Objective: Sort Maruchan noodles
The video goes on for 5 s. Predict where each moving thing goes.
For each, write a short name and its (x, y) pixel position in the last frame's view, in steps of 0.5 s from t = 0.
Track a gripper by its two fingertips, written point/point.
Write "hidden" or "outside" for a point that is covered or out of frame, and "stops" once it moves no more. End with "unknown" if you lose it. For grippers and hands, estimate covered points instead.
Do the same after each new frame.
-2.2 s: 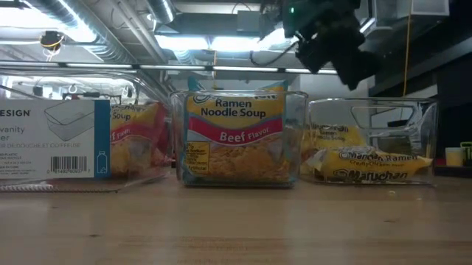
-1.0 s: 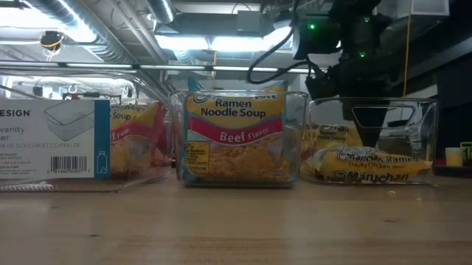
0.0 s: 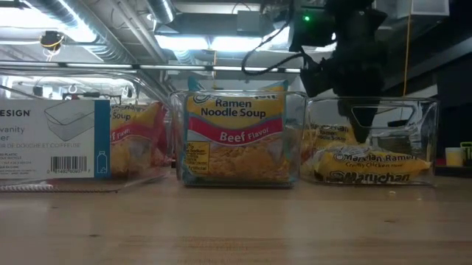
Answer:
yellow creamy chicken ramen packet: (367, 165) (367, 165) (369, 165) (371, 166) (373, 164) (377, 154) (376, 161) (376, 165) (377, 166) (380, 166) (370, 140)
clear plastic bin with handle slots: (369, 141) (370, 141) (372, 140) (374, 140) (376, 140) (378, 140) stops
robot's right gripper: (363, 135)/(363, 140) (368, 121)/(372, 128) (372, 139)/(380, 144) (379, 157)/(387, 160) (383, 159)/(383, 159) (376, 113)/(376, 113) (356, 101)/(357, 102) (365, 114)/(384, 123) (367, 150)/(384, 156) (389, 158)/(390, 159) (372, 95)/(372, 95)

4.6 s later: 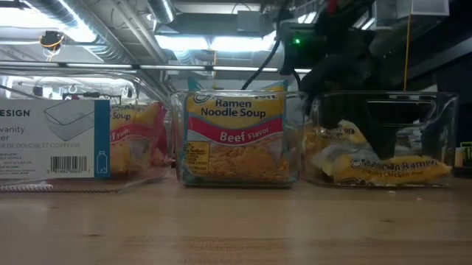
yellow creamy chicken ramen packet: (381, 166) (367, 133) (346, 141) (347, 148) (347, 149) (351, 151) stops
robot's right gripper: (388, 154)/(389, 154) (364, 91)/(364, 91) (341, 118)/(341, 118) (340, 128)/(340, 128) (338, 129)/(341, 129) (329, 99)/(335, 102) (408, 4)/(400, 15) outside outside outside outside

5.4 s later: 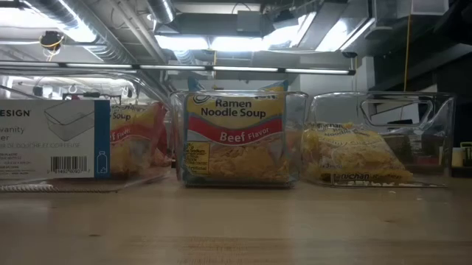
yellow creamy chicken ramen packet: hidden hidden (324, 65) (238, 184) (232, 191) (232, 192) (232, 194) (232, 194) (234, 196) (238, 196) (242, 199)
robot's right gripper: outside outside outside/(464, 80) (385, 74)/(371, 83) (371, 79)/(361, 108) (336, 177)/(344, 195) (376, 202)/(376, 203) (382, 201)/(381, 205) (391, 198)/(387, 210) outside (406, 94)/(389, 176)

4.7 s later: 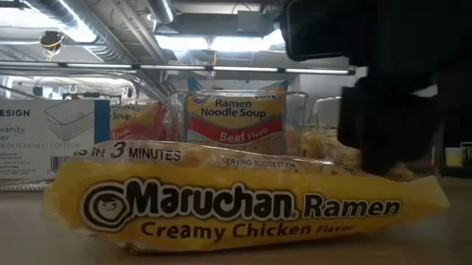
yellow creamy chicken ramen packet: (354, 154) (354, 154) (354, 154) hidden (354, 154) (354, 154) (354, 154) (355, 155) (357, 158) (362, 160) (367, 162)
yellow creamy chicken ramen packet: (240, 197) (244, 200) (233, 197) (193, 198) (224, 141) (272, 61) (321, 43) (346, 94) (367, 126) (376, 133) (386, 141)
clear plastic bin with handle slots: (375, 141) (375, 141) (375, 141) (375, 141) (375, 141) (375, 141) (375, 141) (375, 141) (376, 140) (381, 140) (386, 139)
robot's right gripper: (414, 54)/(384, 158) (468, 125)/(436, 198) (343, 150)/(350, 213) (304, 182)/(317, 224) (362, 173)/(362, 174) outside (359, 14)/(359, 14) (371, 72)/(371, 72) (404, 111)/(403, 111) (431, 109)/(422, 112) (362, 74)/(366, 70)

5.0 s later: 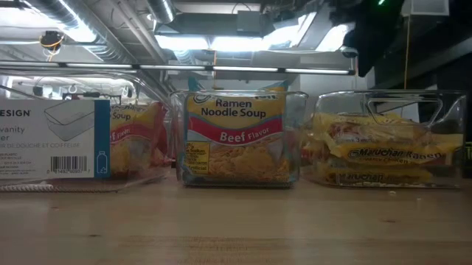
red beef ramen packet: hidden hidden hidden hidden hidden hidden hidden (328, 11) (332, 0) (323, 0) (317, 0)
robot's right gripper: (362, 74)/(366, 70) (329, 106)/(339, 108) (346, 147)/(365, 147) (349, 160)/(359, 161) (356, 141)/(357, 141) (323, 98)/(323, 98) (307, 52)/(307, 52) outside outside outside outside

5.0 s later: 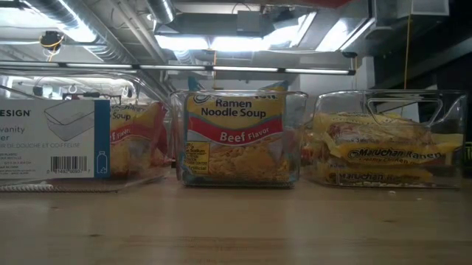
red beef ramen packet: (317, 0) (319, 0) hidden hidden hidden (145, 36) (126, 38) (115, 41) (109, 43) (97, 58) (80, 94)
robot's left gripper: outside outside outside outside outside outside (103, 8)/(103, 8) (94, 11)/(94, 11) (85, 10)/(85, 10) (77, 39)/(77, 39) (109, 57)/(109, 57)

